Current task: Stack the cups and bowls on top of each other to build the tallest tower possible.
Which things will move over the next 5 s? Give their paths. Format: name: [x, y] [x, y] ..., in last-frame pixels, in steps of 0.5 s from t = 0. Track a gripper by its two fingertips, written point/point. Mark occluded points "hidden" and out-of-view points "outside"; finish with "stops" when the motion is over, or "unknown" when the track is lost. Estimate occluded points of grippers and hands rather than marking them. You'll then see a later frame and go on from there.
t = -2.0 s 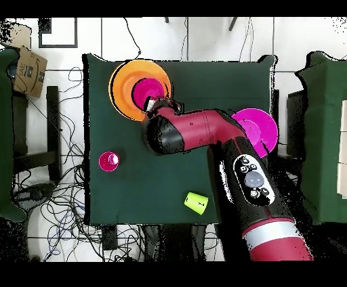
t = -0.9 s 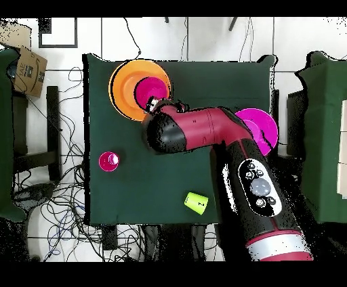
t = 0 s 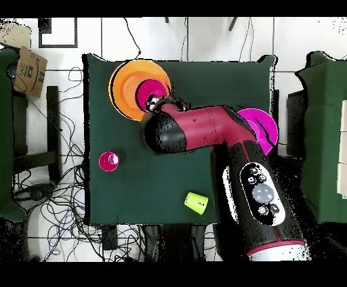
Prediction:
small magenta bowl: [152, 95] [164, 95] stops
gripper: [165, 95]/[168, 96] [160, 93]/[172, 96] [160, 92]/[172, 96] [160, 89]/[172, 94] [160, 89]/[173, 93] [161, 88]/[173, 93] [156, 80]/[169, 85] [149, 78]/[162, 83] [141, 80]/[153, 84] [137, 81]/[149, 86] [137, 82]/[149, 86]

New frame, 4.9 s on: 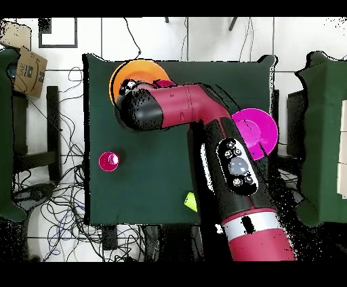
gripper: [137, 82]/[149, 86] [137, 82]/[149, 86] [138, 77]/[150, 81] [147, 67]/[160, 73] [154, 51]/[167, 58] [156, 42]/[169, 50] [158, 43]/[170, 50] [158, 43]/[170, 51] [156, 52]/[168, 59] [155, 54]/[168, 61] [158, 56]/[170, 63]

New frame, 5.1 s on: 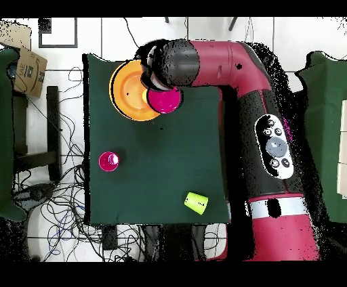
gripper: [158, 58]/[170, 65] [157, 66]/[168, 73] [156, 70]/[167, 77] [155, 73]/[166, 79] [154, 73]/[165, 79] [152, 74]/[164, 80] [151, 75]/[162, 81] [150, 78]/[161, 84] [147, 81]/[158, 86] [139, 81]/[150, 87] [139, 81]/[150, 86]

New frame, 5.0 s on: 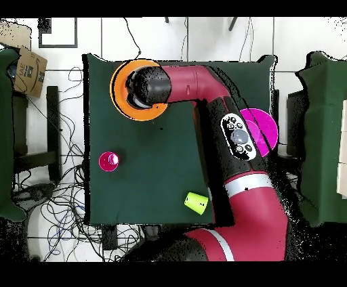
small magenta bowl: hidden hidden [152, 92] hidden hidden [156, 91] [158, 93] [159, 94] [158, 96] [149, 101] [143, 104]
gripper: [139, 81]/[150, 86] [139, 81]/[150, 86] [137, 84]/[145, 87] [142, 79]/[142, 79] [141, 82]/[141, 82] [139, 81]/[145, 84] [137, 81]/[149, 85] [135, 82]/[147, 87] [134, 85]/[146, 89] [127, 89]/[138, 93] [123, 91]/[135, 94]

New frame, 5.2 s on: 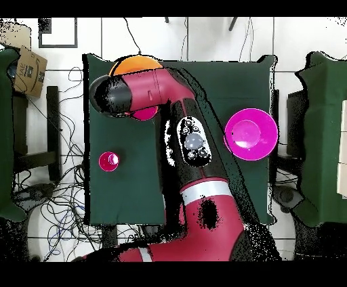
small magenta bowl: [143, 104] [141, 93] [148, 84] [156, 82] [161, 81] [164, 80] stops
gripper: [123, 89]/[135, 93] [130, 74]/[141, 78] [139, 63]/[151, 69] [141, 62]/[153, 67] [142, 63]/[153, 68] [145, 60]/[156, 66] [142, 56]/[154, 62] [137, 52]/[150, 59] [136, 49]/[149, 56] [147, 55]/[161, 63] [178, 53]/[191, 63]

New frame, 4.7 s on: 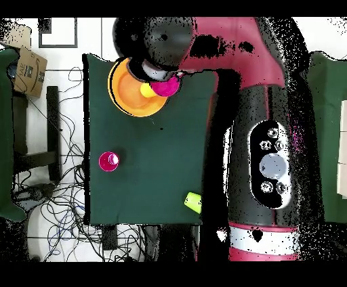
gripper: [163, 56]/[176, 64] [195, 54]/[207, 65] [216, 64]/[228, 74] [233, 73]/[244, 81] [233, 78]/[243, 85] [216, 76]/[226, 83] [198, 74]/[209, 79] [200, 76]/[211, 80] [210, 76]/[221, 79] stops

